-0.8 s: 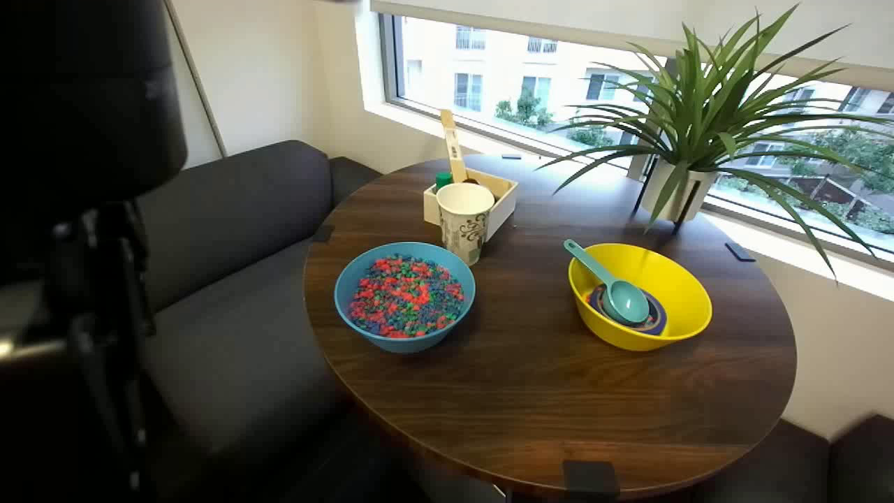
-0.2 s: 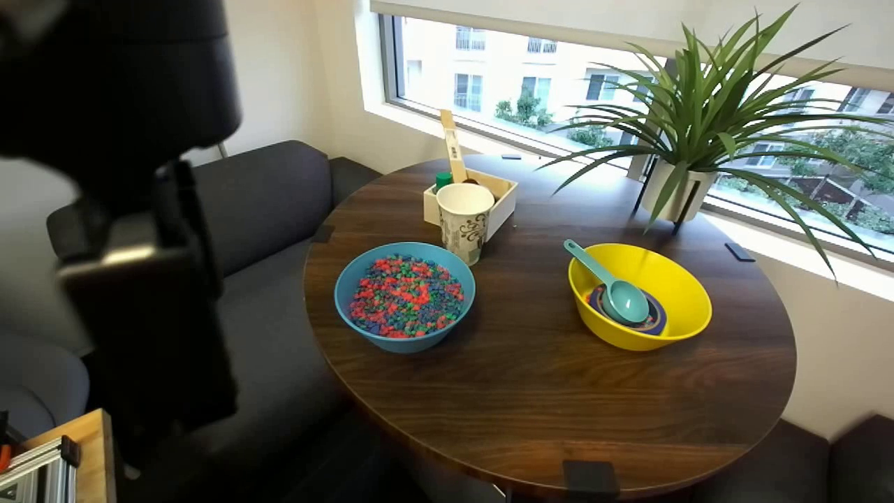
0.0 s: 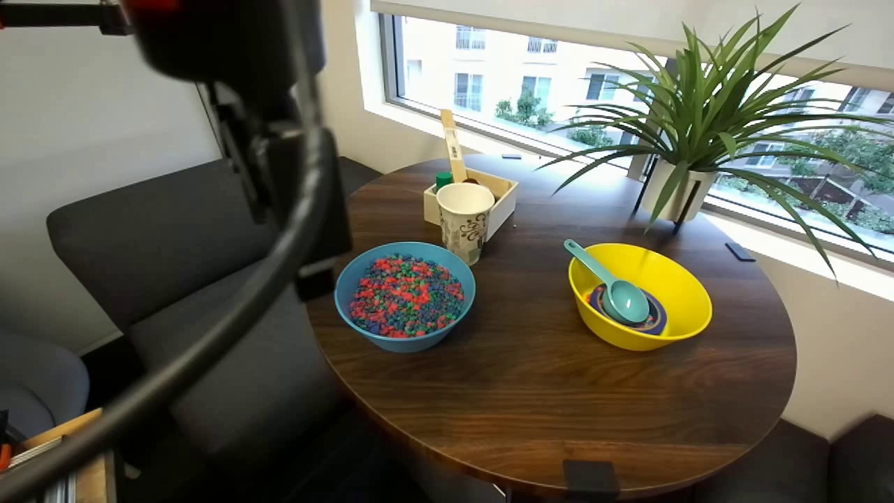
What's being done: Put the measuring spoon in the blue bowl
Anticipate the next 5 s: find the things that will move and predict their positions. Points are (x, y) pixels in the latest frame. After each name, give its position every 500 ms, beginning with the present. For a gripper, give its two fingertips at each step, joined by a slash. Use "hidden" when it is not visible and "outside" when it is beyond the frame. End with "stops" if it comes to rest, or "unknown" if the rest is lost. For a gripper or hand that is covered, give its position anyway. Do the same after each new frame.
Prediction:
gripper: (316, 298)/(271, 228) (472, 175)/(411, 151) (608, 185)/(517, 146) (606, 179)/(519, 141) (683, 183)/(593, 139) (644, 196)/(589, 147) (621, 212)/(587, 161) (586, 238)/(588, 194) (579, 252)/(588, 210) (605, 276)/(616, 232) (601, 278)/(617, 244)

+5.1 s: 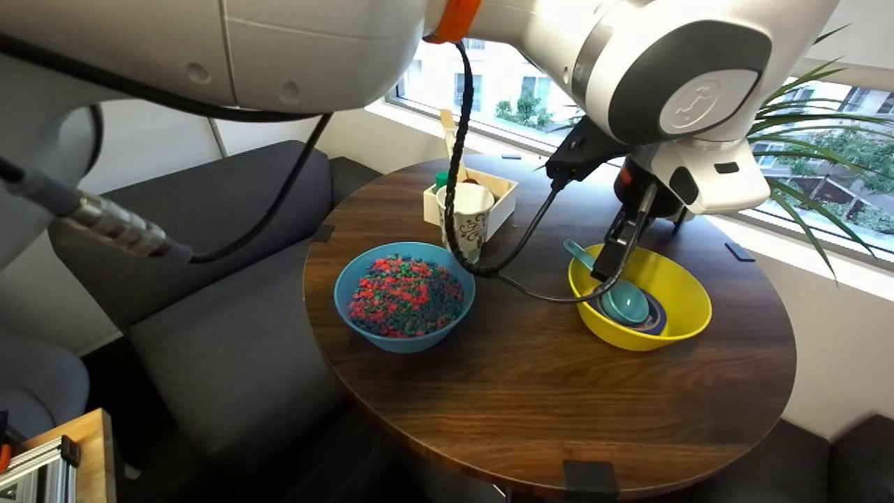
teal measuring spoon: (613, 288) (614, 288) (620, 289) (631, 256) (641, 222) (601, 200) (533, 209) (490, 224) (448, 231) (414, 246) (400, 260)
gripper: (600, 279)/(616, 246) (589, 293)/(604, 268) (596, 287)/(598, 284) (608, 260)/(610, 256) (617, 220)/(620, 216) (582, 192)/(587, 189) (521, 201)/(527, 198) (489, 212)/(495, 210) (461, 227)/(466, 225) (402, 235)/(408, 233) (404, 244)/(409, 241)

